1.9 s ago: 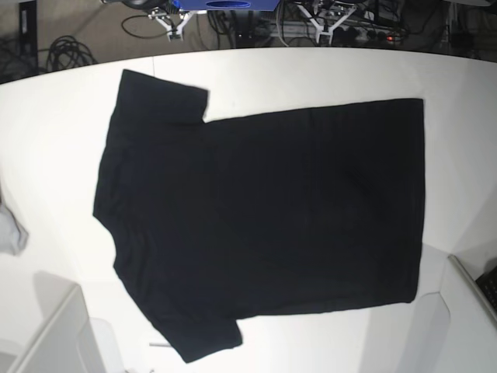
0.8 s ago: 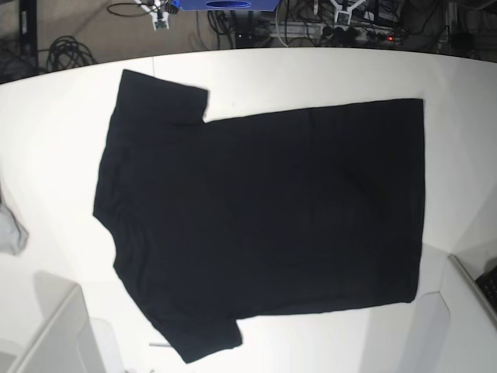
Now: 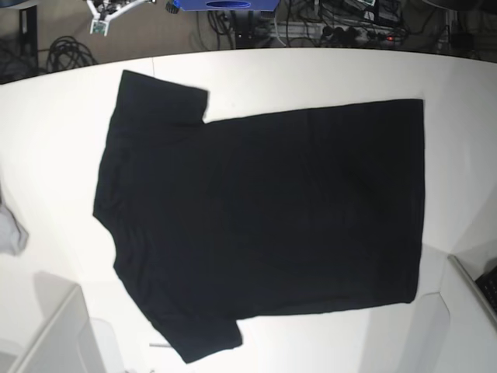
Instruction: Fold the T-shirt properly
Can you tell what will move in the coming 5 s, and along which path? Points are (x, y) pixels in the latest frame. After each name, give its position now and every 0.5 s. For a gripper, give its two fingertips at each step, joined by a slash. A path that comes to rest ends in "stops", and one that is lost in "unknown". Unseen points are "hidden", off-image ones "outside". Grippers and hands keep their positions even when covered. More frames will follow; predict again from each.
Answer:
black T-shirt: (256, 211) (256, 211) (256, 211) (256, 211) (256, 211) (256, 211) (256, 211) (256, 211) (256, 211) (260, 198) (265, 179)
robot's left gripper: outside (390, 35)/(390, 35) (449, 72)/(443, 73) (460, 73)/(440, 76) (465, 77)/(445, 81) (448, 88)/(428, 91) (439, 102)/(420, 107) (422, 118)/(403, 123) (407, 121)/(407, 121) (413, 100)/(412, 100) (421, 85)/(420, 85)
robot's right gripper: (113, 16)/(112, 16) (89, 64)/(88, 63) (112, 107)/(101, 98) (110, 117)/(97, 101) (119, 109)/(109, 98) (137, 108)/(127, 99) (133, 102)/(132, 101) (132, 102)/(132, 102) (131, 103)/(130, 103) (130, 90)/(129, 89) (132, 69)/(131, 69)

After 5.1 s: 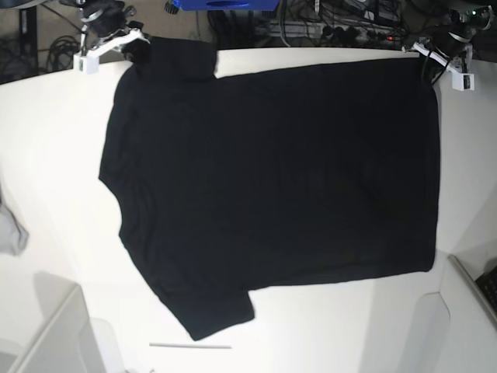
black T-shirt: (266, 175) (267, 177) (269, 181) (271, 190) (270, 204) (270, 209) (270, 212) stops
robot's left gripper: (421, 80)/(420, 80) (427, 95)/(426, 95) (427, 113)/(426, 113) (426, 125)/(426, 125) (428, 133)/(427, 134) (434, 145)/(433, 145) (431, 157)/(430, 157) (437, 167)/(436, 167) (438, 167)/(437, 168) (458, 168)/(436, 179) (475, 112)/(456, 124)
robot's right gripper: (136, 67)/(135, 66) (135, 103)/(134, 103) (141, 142)/(140, 142) (140, 173)/(139, 173) (141, 193)/(140, 193) (158, 213)/(158, 212) (157, 226)/(156, 226) (153, 234)/(152, 233) (157, 228)/(156, 227) (141, 232)/(130, 222) (132, 173)/(121, 158)

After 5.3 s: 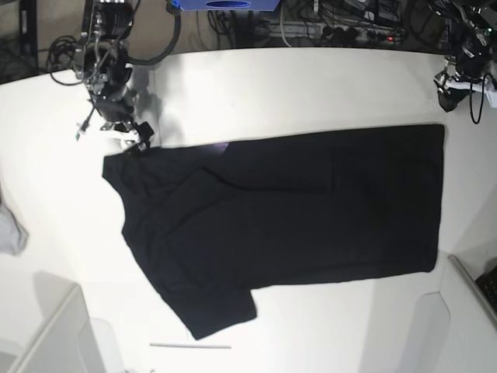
black T-shirt: (269, 216) (269, 216) (269, 216) (269, 216) (271, 211) (273, 207) (270, 190) (269, 175) (268, 159) (267, 148) (266, 145)
robot's left gripper: (464, 99)/(446, 112) (451, 107)/(435, 120) (442, 128)/(426, 141) (441, 141)/(425, 155) (430, 144)/(429, 145) (436, 134)/(436, 134) (430, 117)/(429, 117) (431, 103)/(430, 103) (430, 91)/(429, 91) (431, 82)/(430, 82) (431, 78)/(430, 79)
robot's right gripper: (134, 159)/(123, 139) (124, 173)/(115, 153) (117, 179)/(108, 159) (117, 180)/(108, 159) (112, 168)/(111, 165) (110, 163)/(110, 162) (103, 141)/(103, 140) (101, 126)/(101, 125) (102, 102)/(101, 100) (103, 84)/(102, 82) (103, 82)/(102, 80)

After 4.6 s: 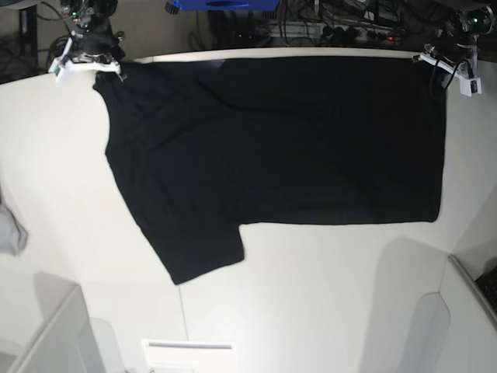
black T-shirt: (266, 146) (266, 145) (275, 138) stops
robot's left gripper: (431, 81)/(430, 82) (431, 78)/(430, 79) (460, 63)/(443, 70) (490, 76)/(470, 84) (476, 124)/(476, 124) (467, 154)/(467, 154) (454, 155)/(454, 155) (455, 155)/(455, 155) (455, 154)/(454, 154) (456, 152)/(456, 152) (472, 168)/(452, 171)
robot's right gripper: (103, 82)/(102, 80) (103, 82)/(102, 81) (108, 88)/(99, 74) (89, 82)/(80, 69) (93, 168)/(82, 156) (120, 226)/(108, 215) (151, 248)/(134, 235) (161, 256)/(142, 246) (177, 253)/(159, 247) (169, 248)/(167, 247) (169, 247)/(168, 247)

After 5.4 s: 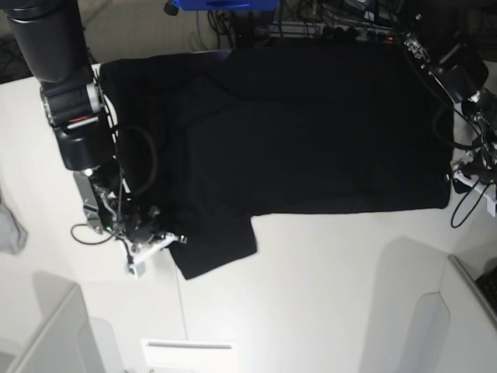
black T-shirt: (275, 138) (275, 138) (275, 138) (275, 138) (275, 138) (275, 136) (274, 132) (274, 126) (272, 118) (271, 109) (272, 101)
robot's left gripper: (477, 186)/(456, 192) (457, 214)/(436, 221) (452, 210)/(431, 217) (438, 215)/(437, 216) (446, 223)/(445, 223) (459, 205)/(458, 205) (464, 191)/(463, 191) (462, 175)/(461, 175) (462, 161)/(460, 161) (459, 149)/(458, 149) (468, 136)/(467, 136)
robot's right gripper: (169, 247)/(168, 246) (169, 247)/(169, 247) (169, 247)/(169, 247) (168, 247)/(168, 247) (173, 256)/(173, 256) (164, 257)/(164, 257) (156, 252)/(155, 252) (140, 240)/(139, 240) (132, 221)/(132, 221) (115, 200)/(114, 200) (116, 174)/(116, 174)

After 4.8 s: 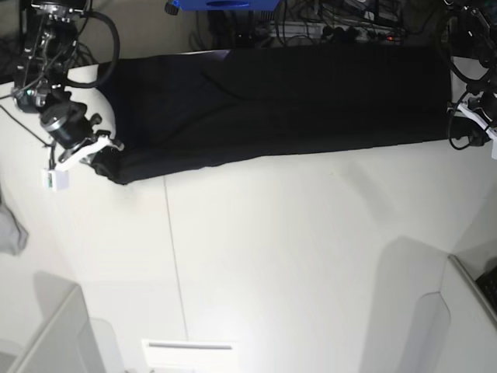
black T-shirt: (272, 103) (273, 99) (274, 98) (273, 97) (273, 97) (273, 97) (275, 102) (278, 111) (275, 143) stops
robot's left gripper: (471, 145)/(470, 145) (468, 127)/(467, 127) (456, 102)/(454, 102) (441, 90)/(440, 90) (438, 88)/(437, 88) (483, 90)/(459, 86) (447, 86)/(447, 86) (428, 105)/(428, 105) (419, 138)/(419, 138) (438, 145)/(438, 145) (481, 123)/(479, 123)
robot's right gripper: (109, 182)/(109, 182) (118, 162)/(118, 162) (121, 140)/(120, 140) (125, 123)/(124, 123) (126, 112)/(126, 112) (124, 124)/(113, 120) (152, 129)/(152, 129) (148, 132)/(148, 132) (143, 164)/(143, 164) (142, 182)/(141, 182) (144, 173)/(143, 173)

